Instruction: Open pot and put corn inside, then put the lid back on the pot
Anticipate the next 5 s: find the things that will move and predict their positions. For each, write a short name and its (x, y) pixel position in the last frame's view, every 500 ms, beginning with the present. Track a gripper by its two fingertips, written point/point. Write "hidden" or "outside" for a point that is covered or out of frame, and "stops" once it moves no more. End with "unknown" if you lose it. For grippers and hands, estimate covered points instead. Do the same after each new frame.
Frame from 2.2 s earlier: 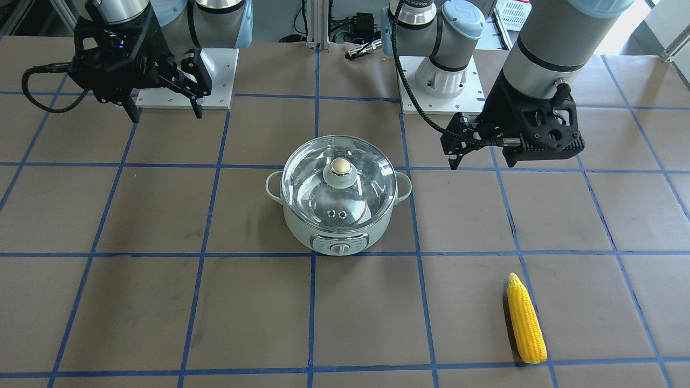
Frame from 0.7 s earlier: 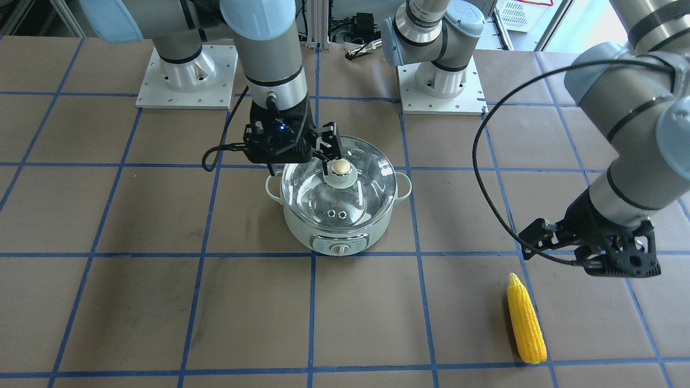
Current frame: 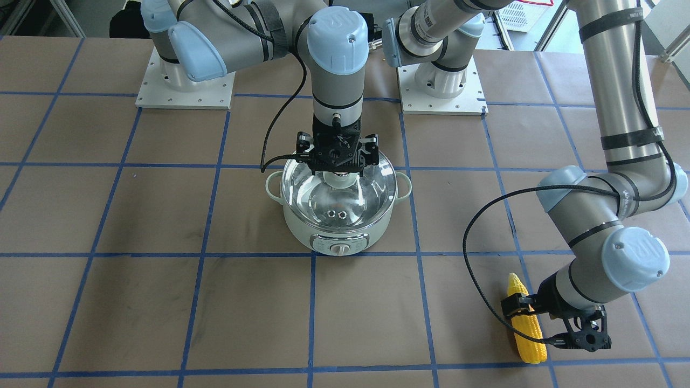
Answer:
glass pot lid with knob: (339, 179) (339, 179) (320, 181) (254, 190) (187, 199) (134, 206) (106, 209) stops
yellow corn cob: (526, 318) (525, 319) (517, 312) (491, 286) (465, 259) (412, 230) (358, 207) (345, 197) (340, 196) (336, 196) (334, 196)
robot's left gripper: (549, 314)/(508, 314) (534, 317)/(500, 317) (527, 319)/(510, 319) (547, 305)/(529, 306) (487, 275)/(484, 276) (379, 230)/(376, 230) (356, 205)/(353, 205) (341, 195)/(338, 195) (339, 192)/(332, 193) (357, 186)/(318, 189) (375, 192)/(333, 198)
robot's right gripper: (358, 176)/(314, 174) (353, 177)/(318, 175) (351, 179)/(328, 178) (325, 183)/(298, 182) (214, 184)/(183, 186) (125, 194)/(92, 199) (110, 194)/(76, 200) stops

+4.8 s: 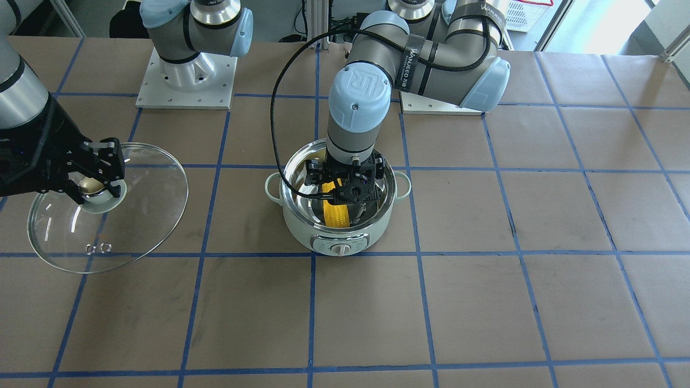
glass pot lid with knob: (108, 208) (103, 199) (107, 193) (120, 191) (193, 190) (266, 188) (318, 187) (327, 186) (335, 185) stops
robot's left gripper: (362, 184)/(321, 188) (412, 206)/(368, 211) (490, 215)/(442, 219) (553, 208)/(495, 213) (541, 200)/(484, 203) (527, 198)/(472, 199) stops
robot's right gripper: (111, 193)/(78, 198) (108, 190)/(74, 195) (106, 175)/(72, 180) (121, 176)/(88, 179) (192, 175)/(162, 176) (278, 175)/(250, 176) (338, 175)/(313, 174) (349, 181)/(326, 179) (349, 184)/(326, 181) (351, 179)/(328, 177) (348, 177)/(326, 174)

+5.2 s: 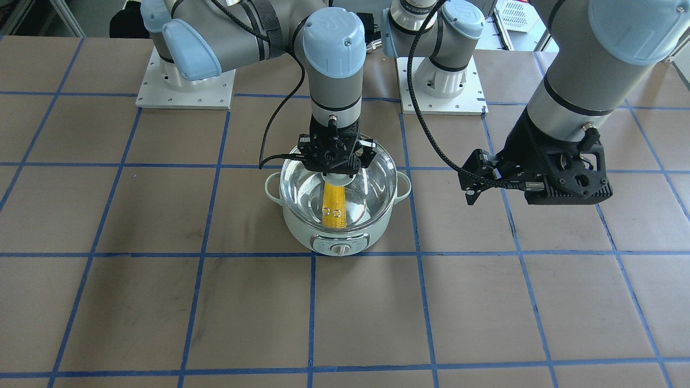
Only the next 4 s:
robot's right gripper: (348, 177)/(326, 174) (347, 177)/(324, 175) (346, 179)/(322, 176) (352, 177)/(308, 175) (263, 167)/(209, 171) (185, 128)/(121, 134) (179, 127)/(114, 133) (175, 127)/(109, 133) (165, 128)/(97, 131)

